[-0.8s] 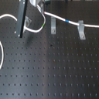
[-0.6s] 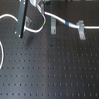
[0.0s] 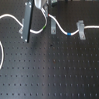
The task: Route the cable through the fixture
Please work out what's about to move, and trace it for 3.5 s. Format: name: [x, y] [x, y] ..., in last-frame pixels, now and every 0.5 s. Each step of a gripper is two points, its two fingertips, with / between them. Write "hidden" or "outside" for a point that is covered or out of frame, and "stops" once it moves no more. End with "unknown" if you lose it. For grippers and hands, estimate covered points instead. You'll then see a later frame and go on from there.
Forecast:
white cable with colored tape marks: [46, 24] [46, 25] [46, 25] [46, 25] [46, 26] [46, 26] [46, 27] [44, 27]
robot gripper: [47, 17]/[47, 15] [48, 18]/[48, 16] [49, 18]/[49, 16] [50, 17]/[50, 15] [50, 17]/[50, 15] [51, 19]/[51, 17] [49, 22]/[51, 22] [46, 24]/[48, 24]

